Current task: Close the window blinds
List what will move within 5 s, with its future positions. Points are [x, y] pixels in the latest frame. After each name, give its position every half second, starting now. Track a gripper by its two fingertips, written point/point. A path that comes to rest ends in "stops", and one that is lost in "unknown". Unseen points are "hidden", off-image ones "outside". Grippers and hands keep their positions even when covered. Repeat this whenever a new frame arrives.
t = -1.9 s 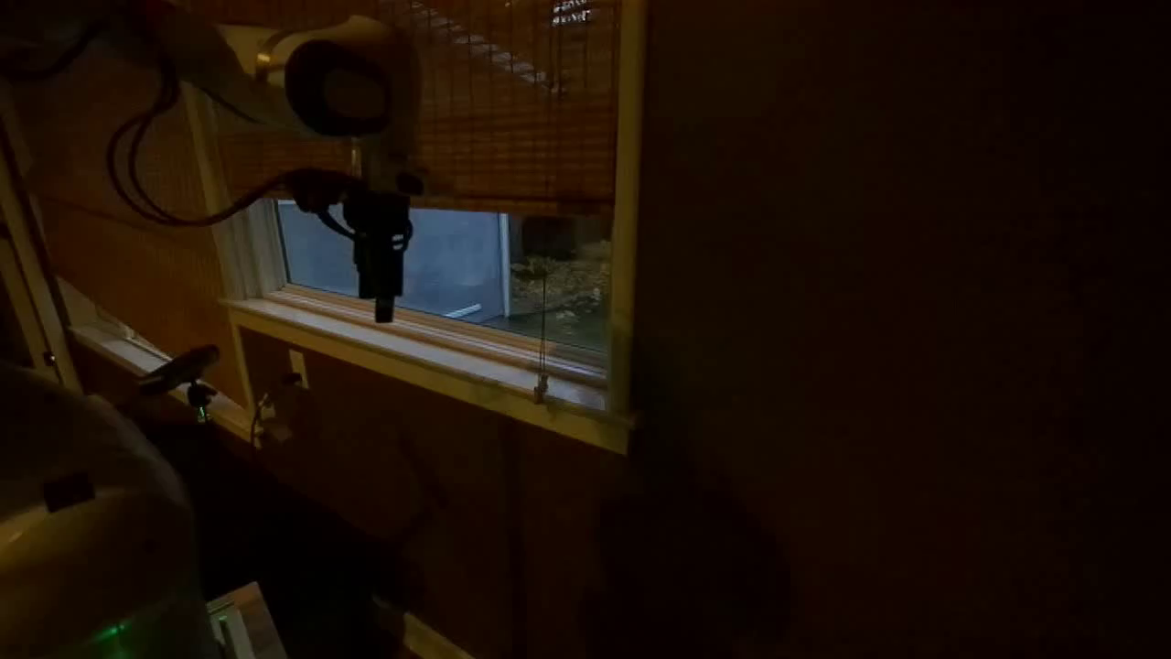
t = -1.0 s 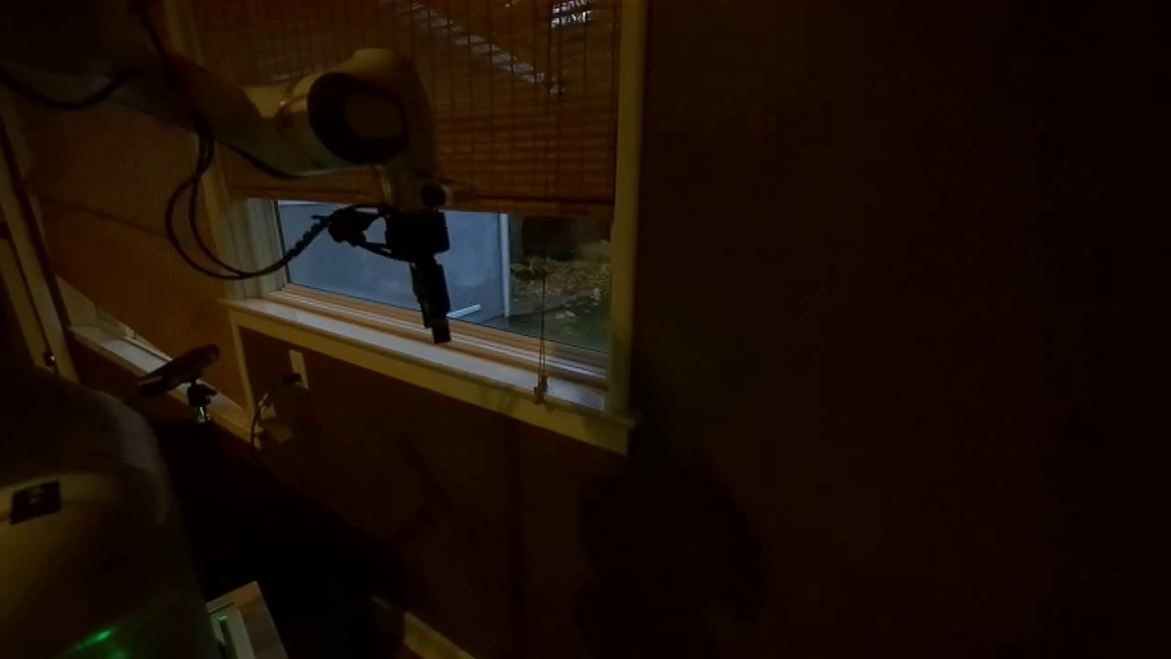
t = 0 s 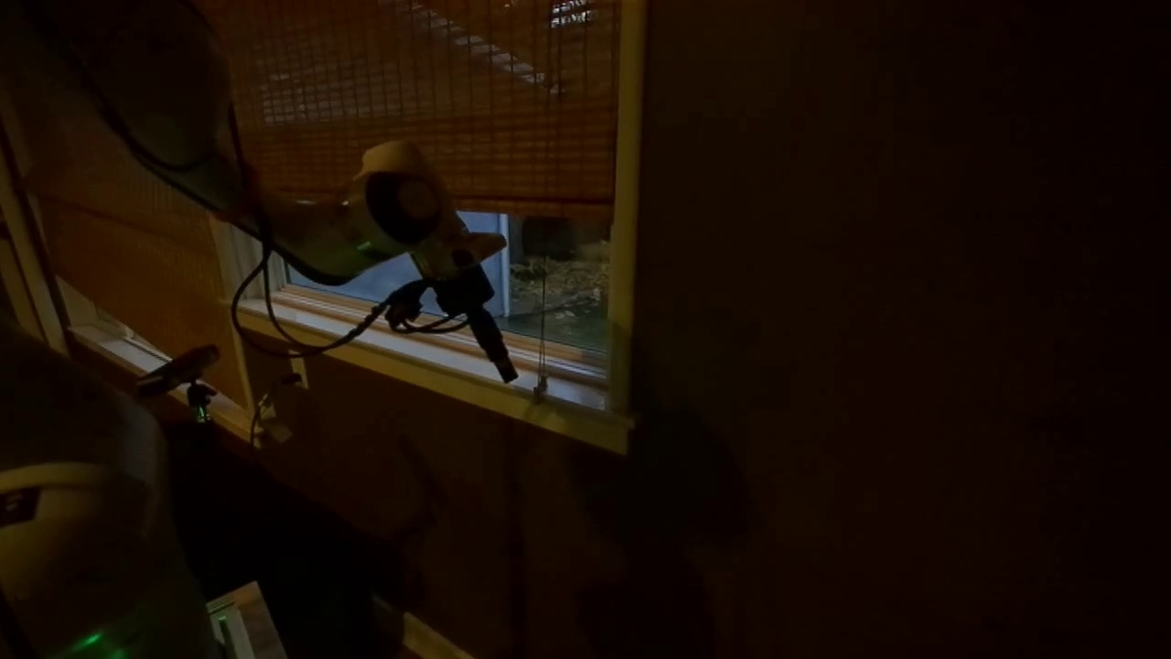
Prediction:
blind pull cord with tassels: [545, 229] [545, 229] [545, 229] [546, 229] [549, 228] [552, 227] [536, 218] [492, 197] [464, 182] [444, 171] [430, 166]
gripper: [513, 374]/[506, 359] [518, 364]/[507, 344] [539, 362]/[526, 343] [549, 354]/[532, 338] [552, 353]/[543, 345] [550, 348]/[549, 348] [523, 320]/[522, 319] [462, 299]/[461, 299] [436, 289]/[435, 289] [421, 269]/[419, 268] [408, 268]/[407, 267]

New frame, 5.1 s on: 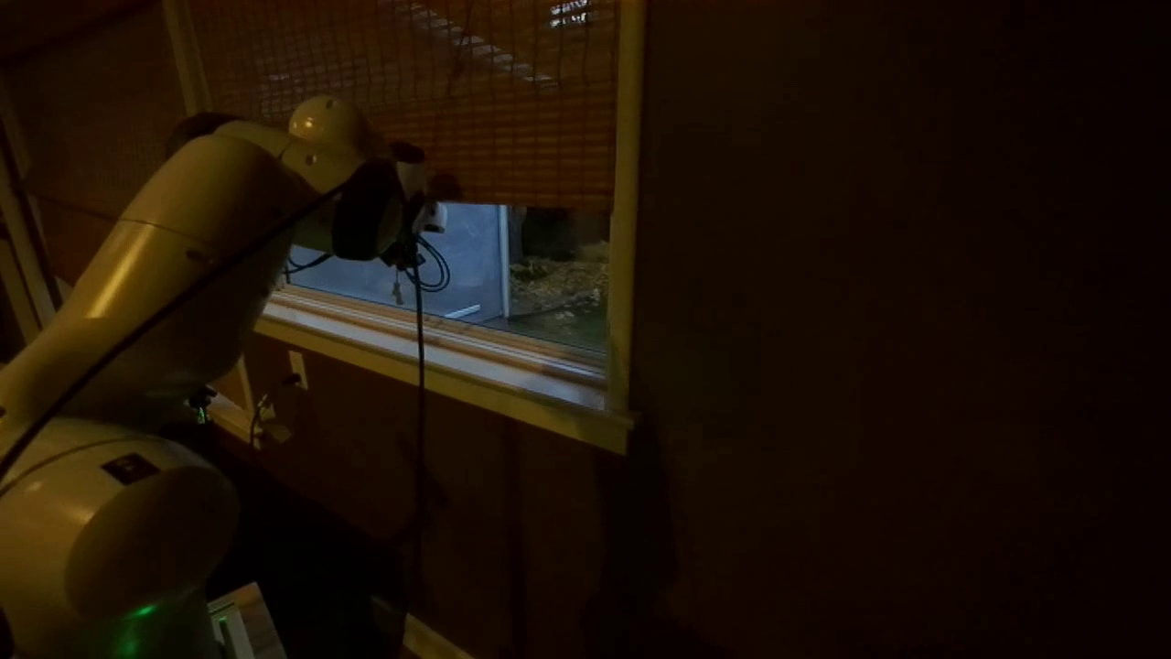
bamboo window blind: [413, 99] [413, 97] [413, 104] [417, 126] [421, 146] [425, 168] [426, 179] stops
blind pull cord with tassels: [426, 165] [414, 161] [392, 146] [383, 123] [399, 104] [410, 94] [418, 86] [440, 99] [455, 108] [478, 111] [505, 112]
gripper: [402, 268]/[401, 267] [388, 271]/[388, 270] [358, 247]/[357, 246] [362, 201]/[361, 200] [382, 165]/[381, 164] [402, 137]/[402, 136] [416, 106]/[415, 106] [440, 134]/[439, 134] [459, 148]/[459, 147] [476, 156]/[477, 155] [455, 189]/[462, 182]

